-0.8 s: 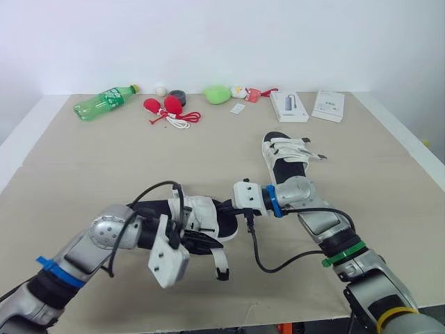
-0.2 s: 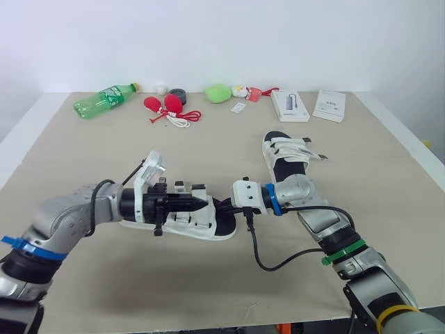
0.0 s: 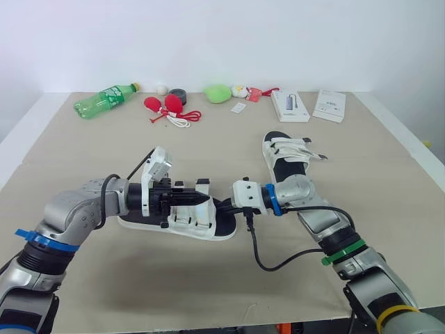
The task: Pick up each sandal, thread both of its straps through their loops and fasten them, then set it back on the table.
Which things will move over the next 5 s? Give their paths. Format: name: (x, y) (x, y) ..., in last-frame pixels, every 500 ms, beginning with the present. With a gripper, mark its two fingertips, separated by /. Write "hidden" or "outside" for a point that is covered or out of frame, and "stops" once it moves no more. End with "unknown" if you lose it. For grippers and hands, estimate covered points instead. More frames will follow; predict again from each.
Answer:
left gripper: (210, 196)/(210, 198) (211, 195)/(211, 197) (210, 200)/(209, 202) (207, 176)/(208, 183) (207, 172)/(209, 178) (209, 190)/(209, 192) (198, 186)/(194, 189) (182, 168)/(181, 177) (168, 182)/(164, 216) (174, 183)/(170, 219) (200, 190)/(191, 207)
right gripper: (212, 210)/(212, 207) (213, 210)/(213, 207) (213, 210)/(213, 207) (213, 210)/(213, 207) (213, 210)/(213, 207) (213, 210)/(213, 207) (213, 210)/(213, 207) (220, 207)/(221, 201) (253, 195)/(252, 170) (268, 209)/(265, 181) (269, 210)/(266, 181)

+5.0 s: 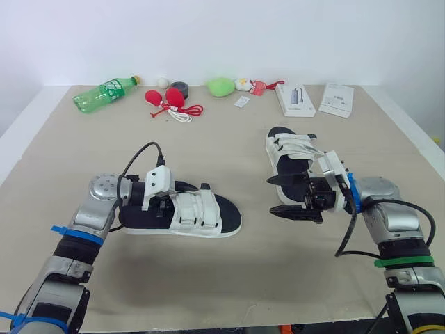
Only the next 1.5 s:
white and black sandal: (181, 214) (177, 195) (144, 172) (135, 171)
left gripper: (200, 190)/(191, 207) (187, 171)/(187, 182) (136, 147)/(142, 151) (109, 144)/(131, 145)
right gripper: (269, 210)/(266, 181) (260, 205)/(260, 176) (244, 198)/(248, 170) (241, 195)/(245, 167)

